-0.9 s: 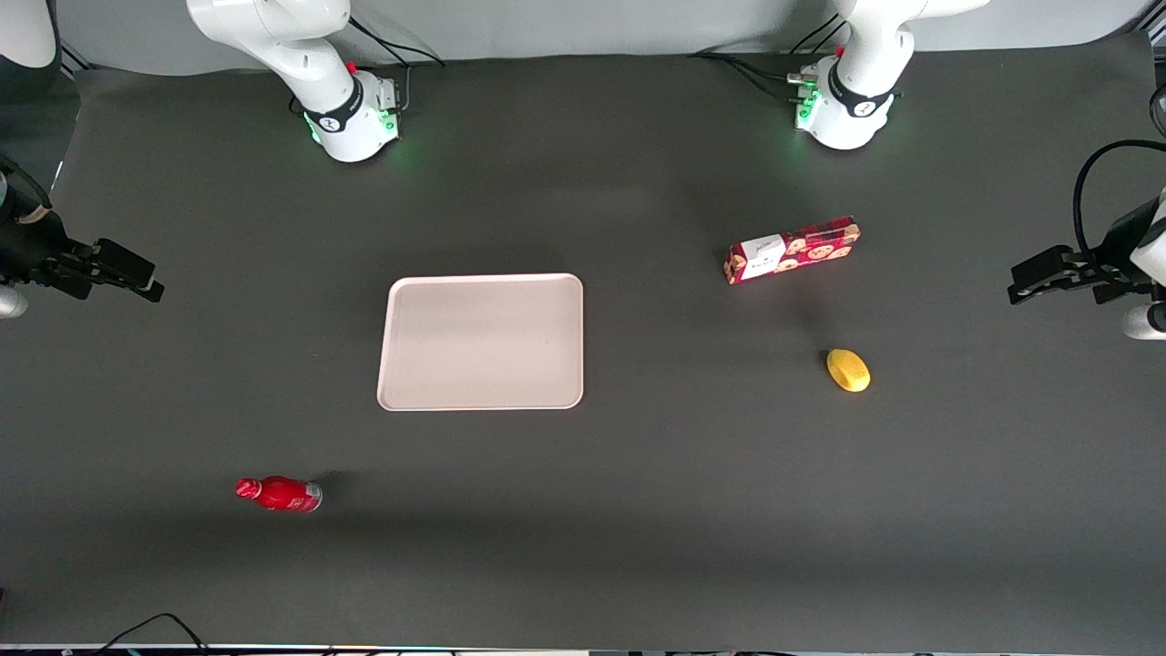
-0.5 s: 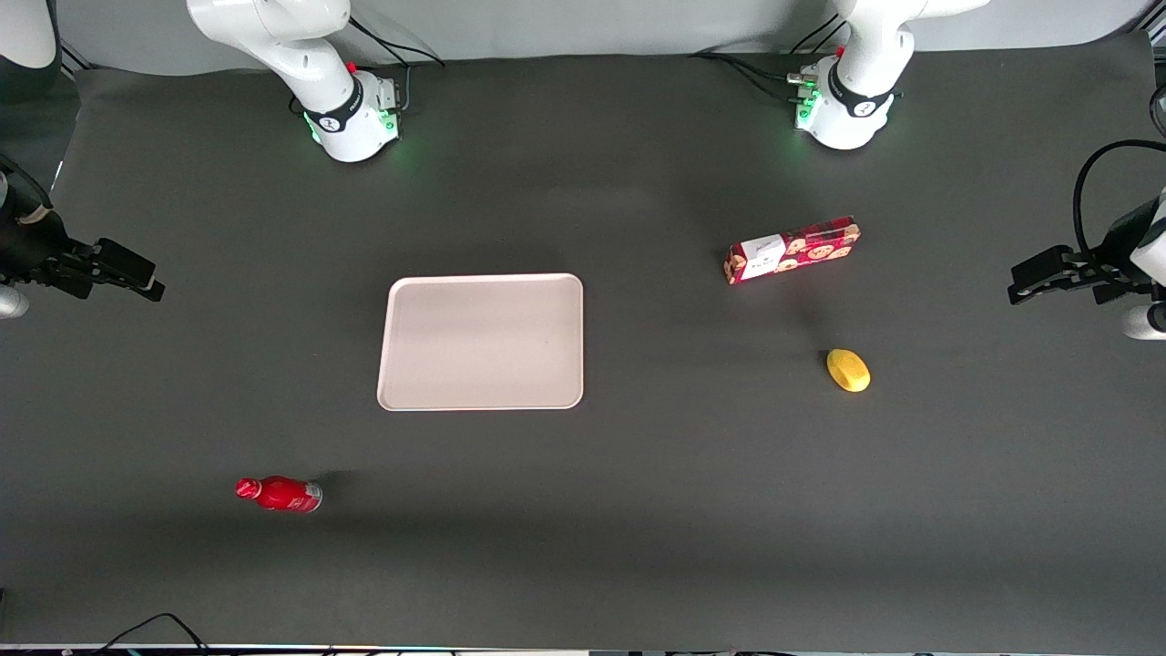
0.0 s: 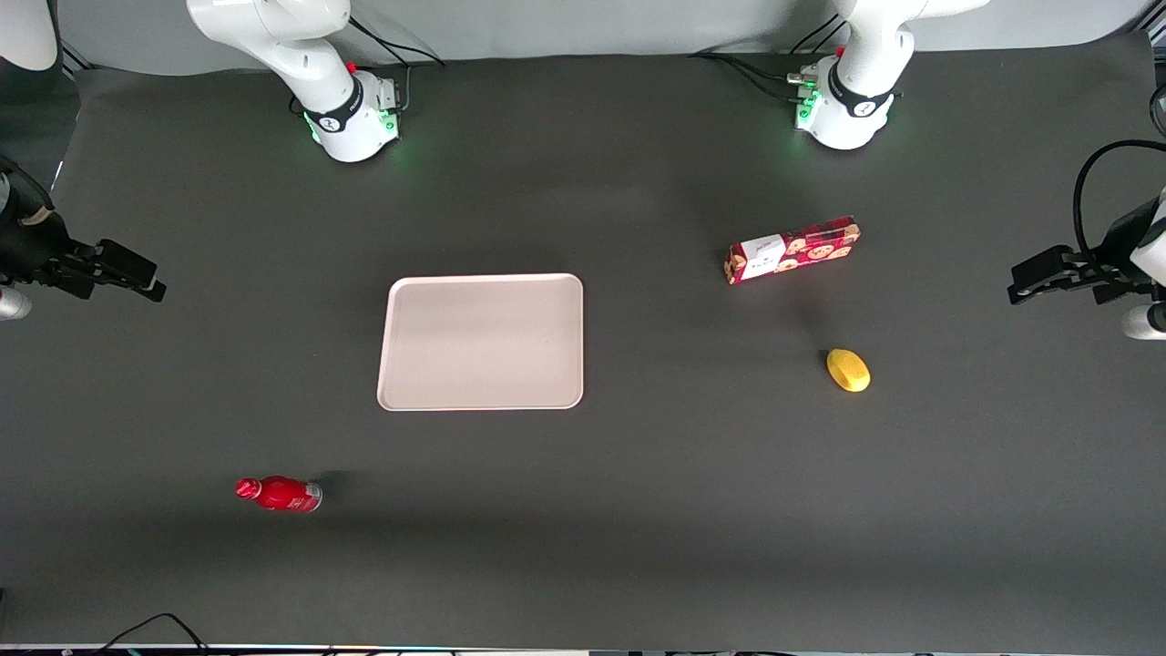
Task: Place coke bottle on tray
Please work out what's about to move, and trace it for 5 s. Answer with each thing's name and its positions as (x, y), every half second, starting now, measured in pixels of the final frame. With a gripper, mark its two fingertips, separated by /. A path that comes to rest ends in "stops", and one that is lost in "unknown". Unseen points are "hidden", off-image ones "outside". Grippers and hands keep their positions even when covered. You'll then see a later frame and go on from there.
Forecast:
red coke bottle: (281, 494) (281, 494) (281, 494) (281, 494) (281, 494) (282, 494) (283, 492) (276, 471) (225, 389) (272, 377) (360, 379)
gripper: (96, 293)/(161, 295) (122, 339)/(185, 342) (161, 429)/(223, 428) (203, 481)/(260, 480) (224, 495)/(279, 494) (243, 500)/(280, 499) (253, 501)/(272, 500) (241, 477)/(261, 477) (175, 397)/(197, 397) (221, 381)/(243, 382) (331, 388)/(350, 391)

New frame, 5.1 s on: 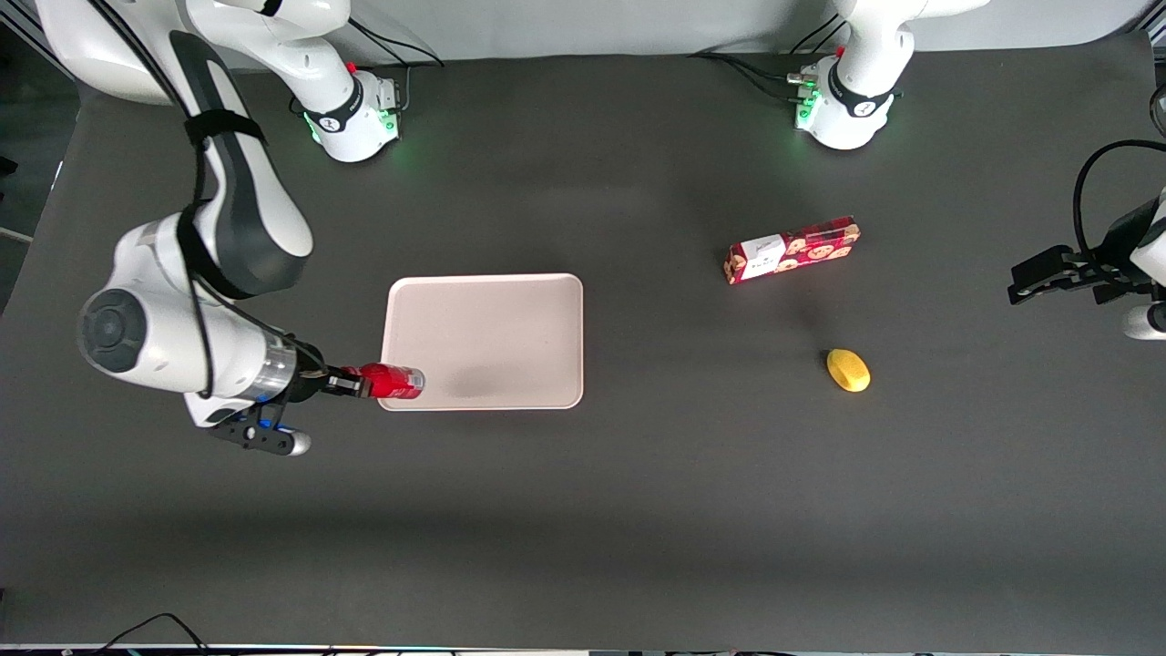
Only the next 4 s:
gripper: (351, 385)/(369, 389) (355, 362)/(372, 368) (353, 365)/(370, 371) (346, 362)/(376, 374) (334, 361)/(380, 380) (277, 367)/(328, 383) (185, 353)/(242, 359) (143, 295)/(203, 302) (141, 282)/(200, 290)

